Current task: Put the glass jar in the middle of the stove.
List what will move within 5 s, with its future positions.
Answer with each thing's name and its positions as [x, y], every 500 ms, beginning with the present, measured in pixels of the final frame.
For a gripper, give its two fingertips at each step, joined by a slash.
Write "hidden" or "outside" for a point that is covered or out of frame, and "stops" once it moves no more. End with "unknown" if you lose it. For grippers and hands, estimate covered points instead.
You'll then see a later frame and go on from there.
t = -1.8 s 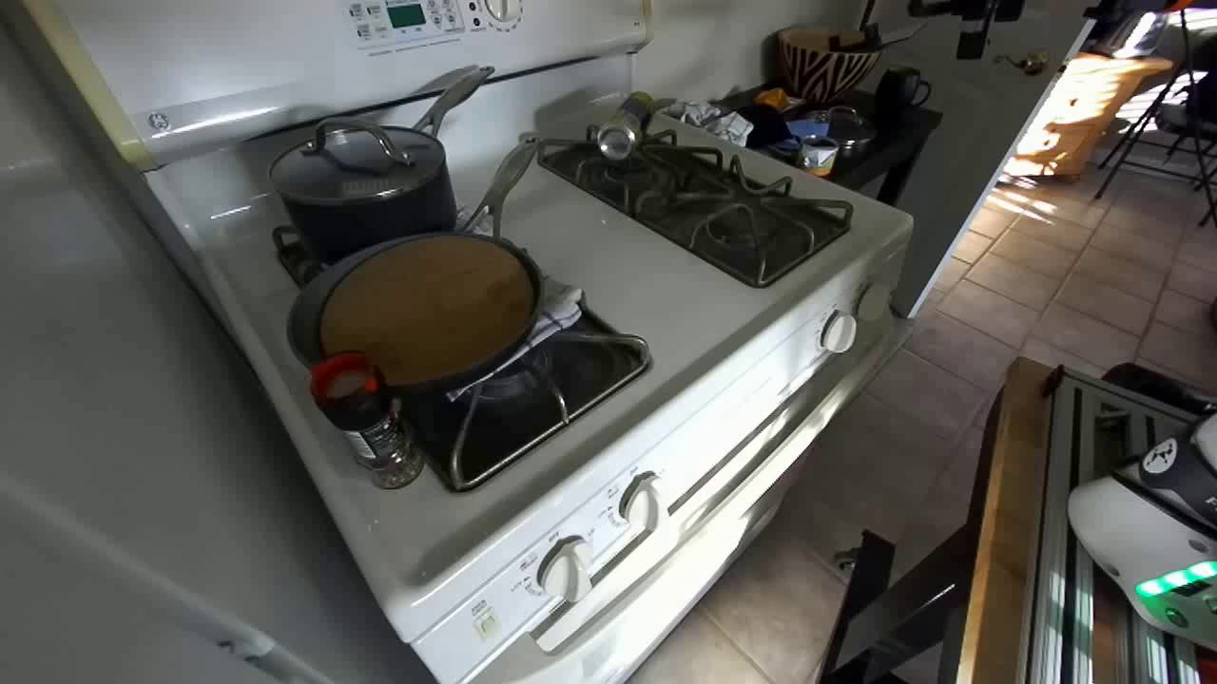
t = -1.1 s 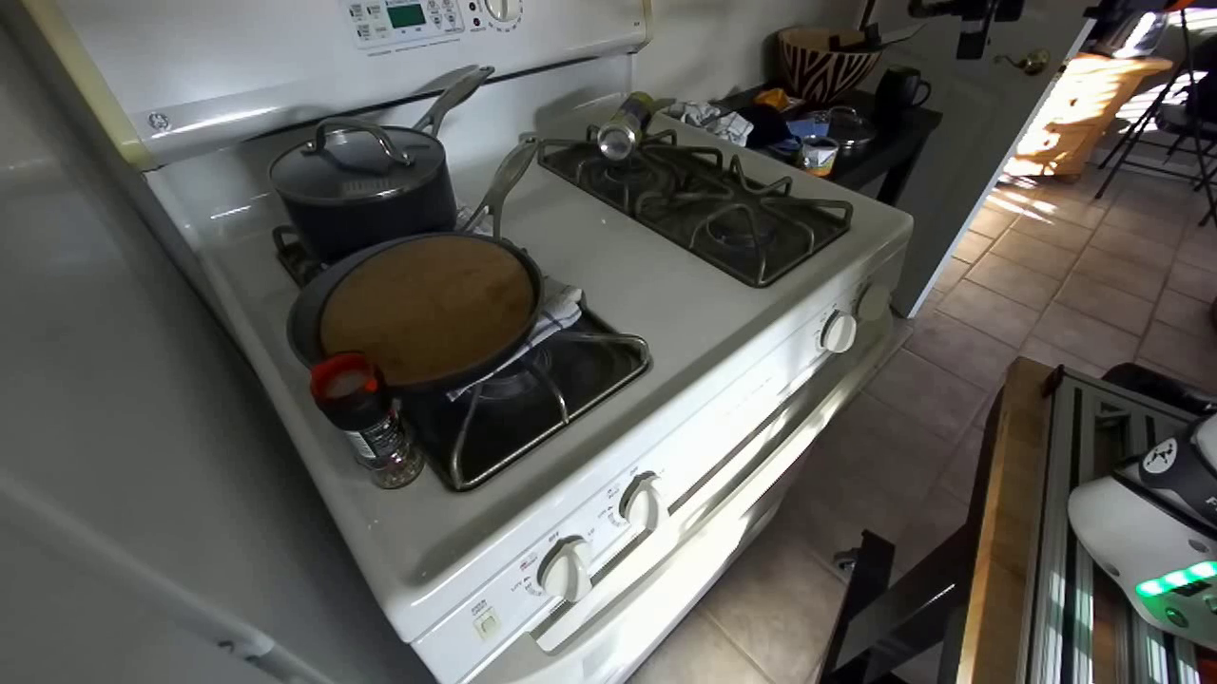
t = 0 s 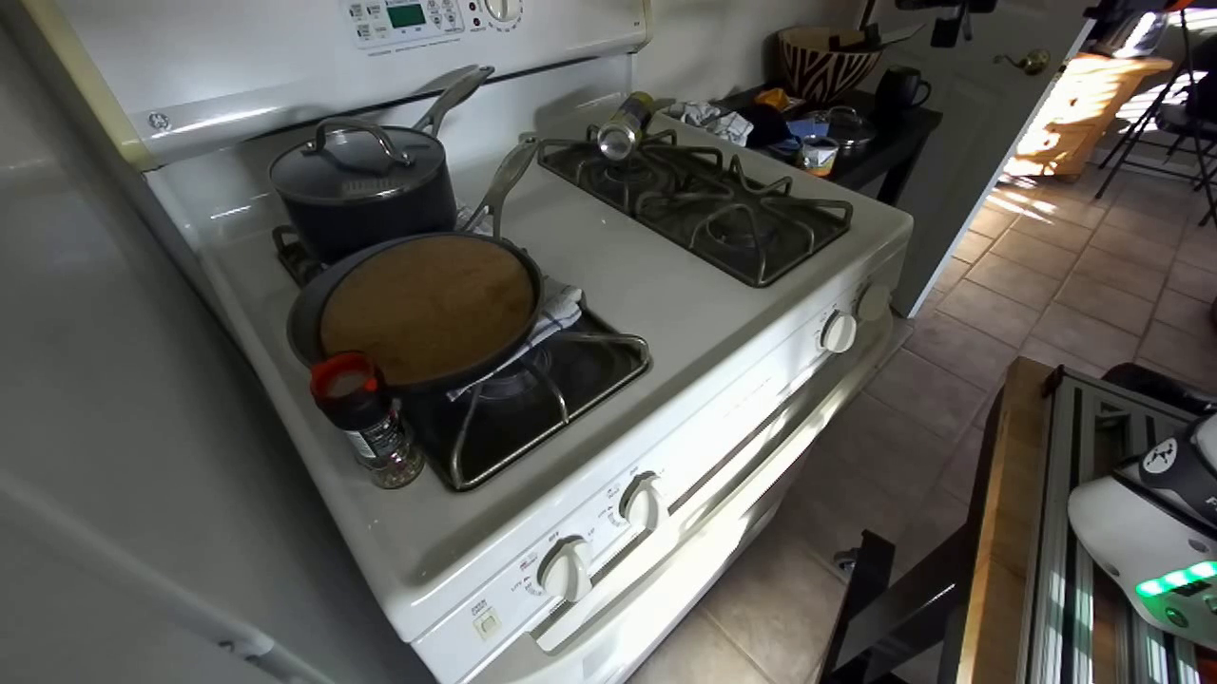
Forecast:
gripper: [978, 13]/[943, 45] outside/[819, 11] outside/[734, 9] outside/[725, 3] [534, 37]/[577, 86] [447, 100]/[533, 155] [427, 151]/[500, 216] [385, 246]/[434, 324] [380, 322]/[426, 395] [369, 338]/[419, 414] [350, 327]/[399, 403]

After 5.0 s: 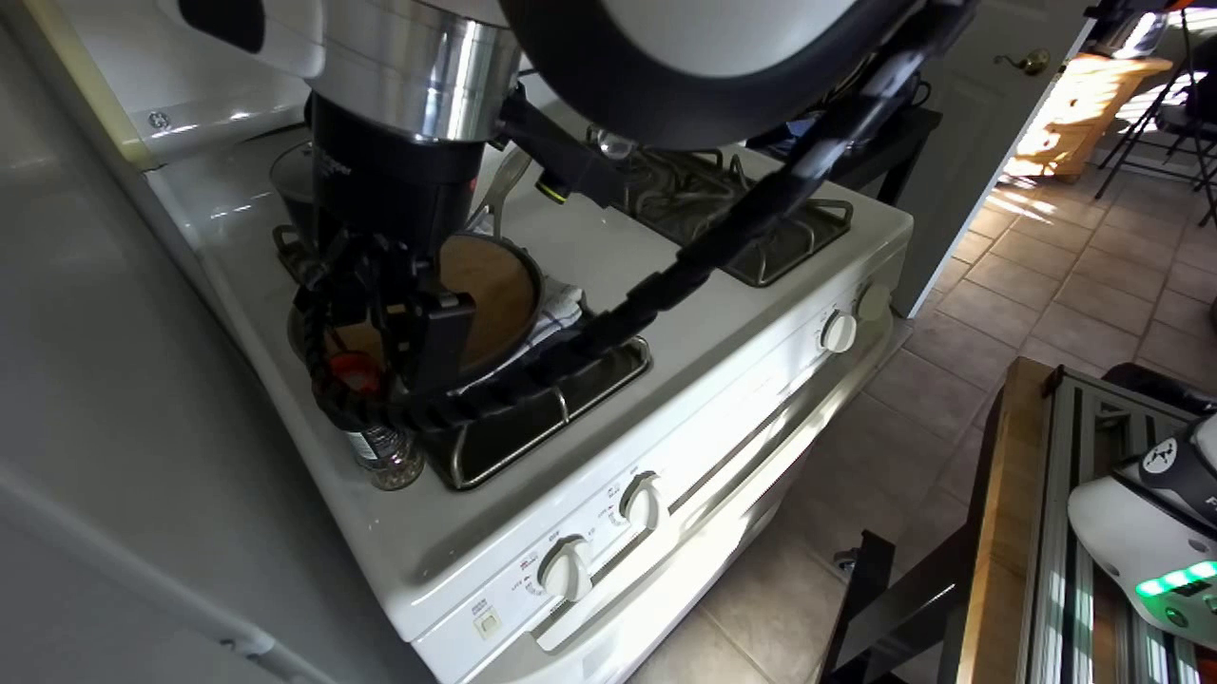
glass spice jar with red lid: [367, 420] [367, 420] [366, 421] [336, 400] [336, 318] [429, 180] [550, 106] [592, 72] [626, 39] [605, 49] [570, 76]
gripper: [350, 327]/[399, 403] [326, 354]/[375, 432] [332, 386]/[366, 439] [336, 390]/[362, 429] [246, 304]/[276, 351] [423, 94]/[440, 129] [527, 55]/[536, 84] [590, 19]/[586, 40] outside [620, 7]/[597, 14] [572, 53]/[548, 56]

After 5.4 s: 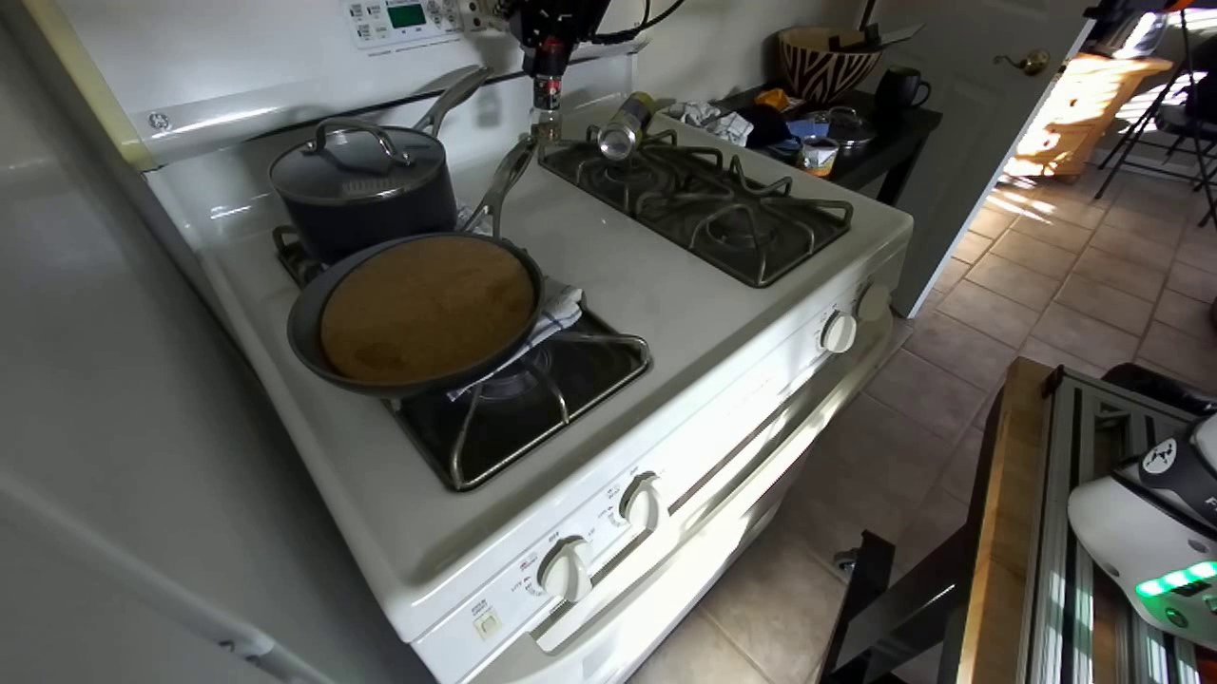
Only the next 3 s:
glass spice jar with red lid: [546, 99] [534, 121] [523, 143] stops
gripper: [555, 68]/[530, 72] [535, 81]/[514, 88] [529, 117]/[510, 126] [525, 116]/[506, 125] [529, 103]/[510, 111] stops

